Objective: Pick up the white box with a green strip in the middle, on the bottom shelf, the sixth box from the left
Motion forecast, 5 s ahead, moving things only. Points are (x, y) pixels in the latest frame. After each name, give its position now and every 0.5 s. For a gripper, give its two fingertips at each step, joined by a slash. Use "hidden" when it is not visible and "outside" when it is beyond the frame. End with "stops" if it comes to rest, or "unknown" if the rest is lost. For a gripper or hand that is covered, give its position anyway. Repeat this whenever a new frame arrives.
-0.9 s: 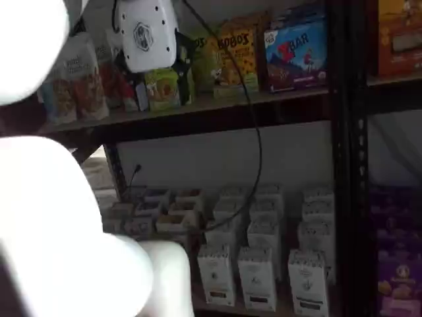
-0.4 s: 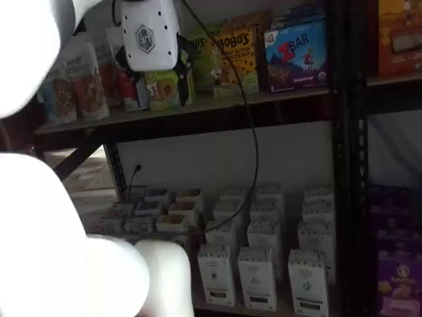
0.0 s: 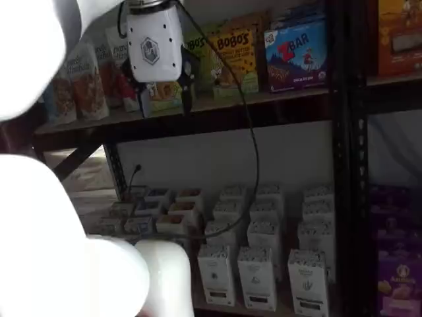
gripper: (149, 109)/(186, 109) (164, 134)/(200, 133) (184, 160)/(218, 158) (197, 183)/(230, 182) (213, 206)/(245, 206) (218, 220)/(249, 221) (221, 231)/(252, 232) (223, 234)/(254, 236) (226, 241)/(255, 242) (230, 246)/(259, 247) (237, 250)/(265, 250)

